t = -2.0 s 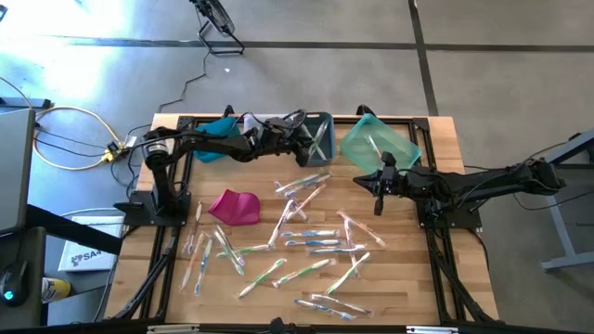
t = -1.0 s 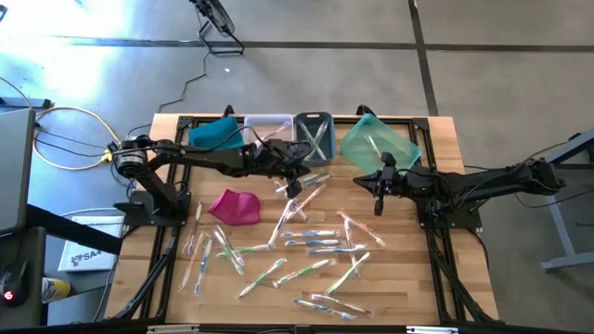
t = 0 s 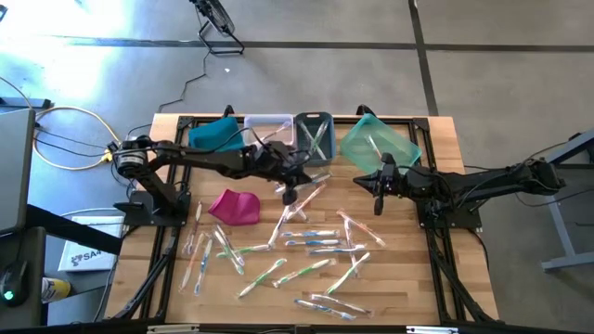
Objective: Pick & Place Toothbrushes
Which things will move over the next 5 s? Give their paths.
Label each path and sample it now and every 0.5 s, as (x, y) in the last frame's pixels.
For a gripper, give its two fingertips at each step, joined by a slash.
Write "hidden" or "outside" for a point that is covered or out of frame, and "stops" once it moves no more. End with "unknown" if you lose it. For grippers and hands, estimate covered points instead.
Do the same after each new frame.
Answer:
robot's left gripper: (312, 182)/(312, 182) (291, 181)/(291, 182) (266, 180)/(266, 180) (249, 180)/(249, 181) stops
robot's right gripper: (353, 180)/(353, 180) (354, 175)/(354, 175) (354, 174)/(354, 174) (354, 174)/(354, 174) (354, 174)/(354, 174) (354, 174)/(354, 174) (355, 169)/(355, 169) (356, 184)/(356, 184) (364, 206)/(365, 205) (362, 218)/(367, 211) (359, 230)/(363, 223)

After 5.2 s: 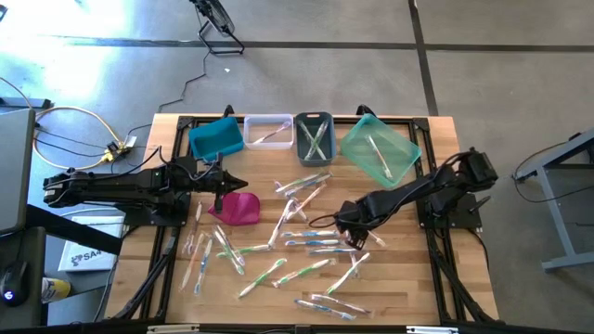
wrapped orange toothbrush: (361, 228) (361, 228) (362, 229) (363, 224) (364, 204) (367, 166) (374, 136) (376, 136) (375, 146) (371, 155) (370, 158)
robot's right gripper: (359, 229)/(363, 222) (357, 229)/(361, 222) (358, 227)/(360, 225) (362, 225)/(362, 224) (363, 211)/(363, 210) (365, 161)/(366, 161) (373, 133)/(373, 132) (376, 129)/(376, 128) (373, 141)/(373, 140) (370, 153)/(370, 152) (370, 156)/(370, 155)

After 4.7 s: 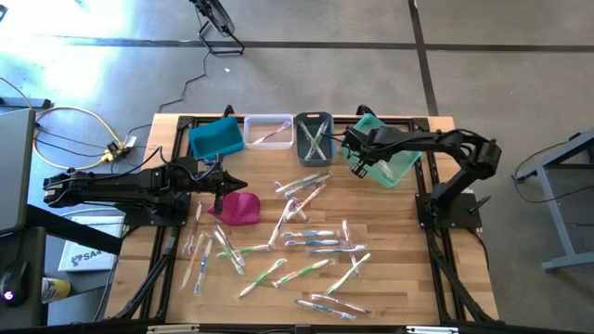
robot's right gripper: (370, 155)/(370, 155) (369, 157)/(370, 156) (368, 159)/(370, 156) (370, 157)/(372, 155) (367, 158)/(367, 157) (355, 170)/(356, 170) (346, 192)/(346, 191) (340, 181)/(340, 180) (339, 177)/(339, 177) (331, 183)/(331, 183) (350, 175)/(350, 174)

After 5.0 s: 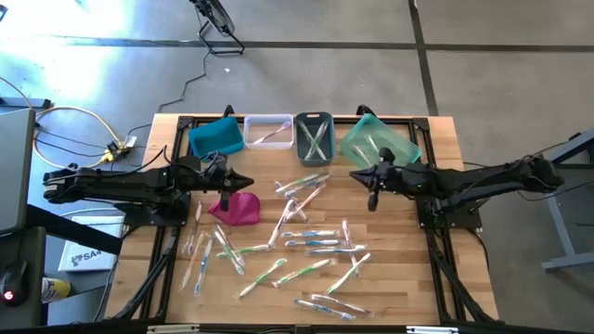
robot's left gripper: (254, 181)/(254, 181) (266, 186)/(267, 186) (267, 198)/(267, 198) (275, 211)/(275, 211) (276, 217)/(277, 218) (274, 211)/(281, 219) (277, 215)/(284, 222) stops

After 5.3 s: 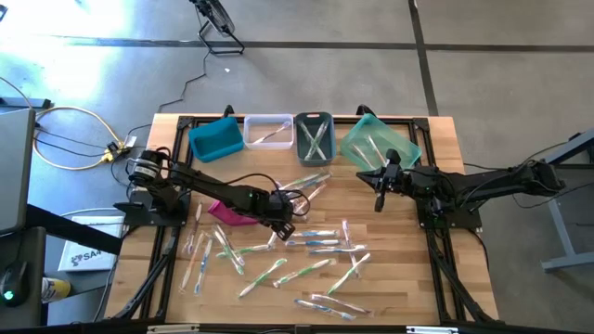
wrapped purple toothbrush: (280, 224) (280, 224) (278, 218) (273, 206) (268, 185) (265, 163) (259, 134) (263, 122) (267, 122) (270, 125) (272, 130)
robot's left gripper: (280, 219)/(283, 222) (281, 221)/(281, 221) (277, 215)/(277, 215) (276, 204)/(276, 204) (268, 182)/(268, 182) (265, 159)/(265, 159) (256, 134)/(256, 134) (263, 118)/(263, 118) (264, 116)/(264, 116) (267, 118)/(267, 118) (269, 125)/(269, 125)

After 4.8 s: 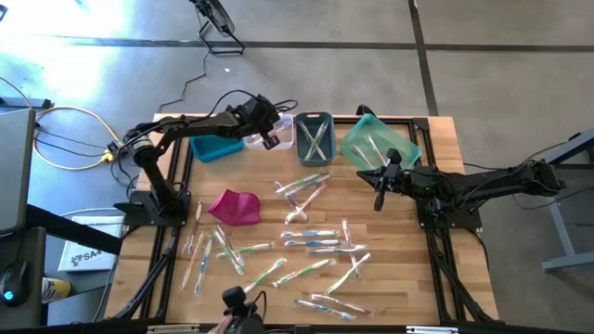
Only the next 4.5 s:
robot's left gripper: (270, 122)/(270, 122) (270, 124)/(270, 124) (267, 122)/(271, 127) (268, 122)/(272, 128) (269, 123)/(273, 129) (267, 131)/(271, 137) (277, 141)/(280, 149) (277, 177)/(278, 186) (266, 191)/(265, 200) (253, 190)/(253, 199)

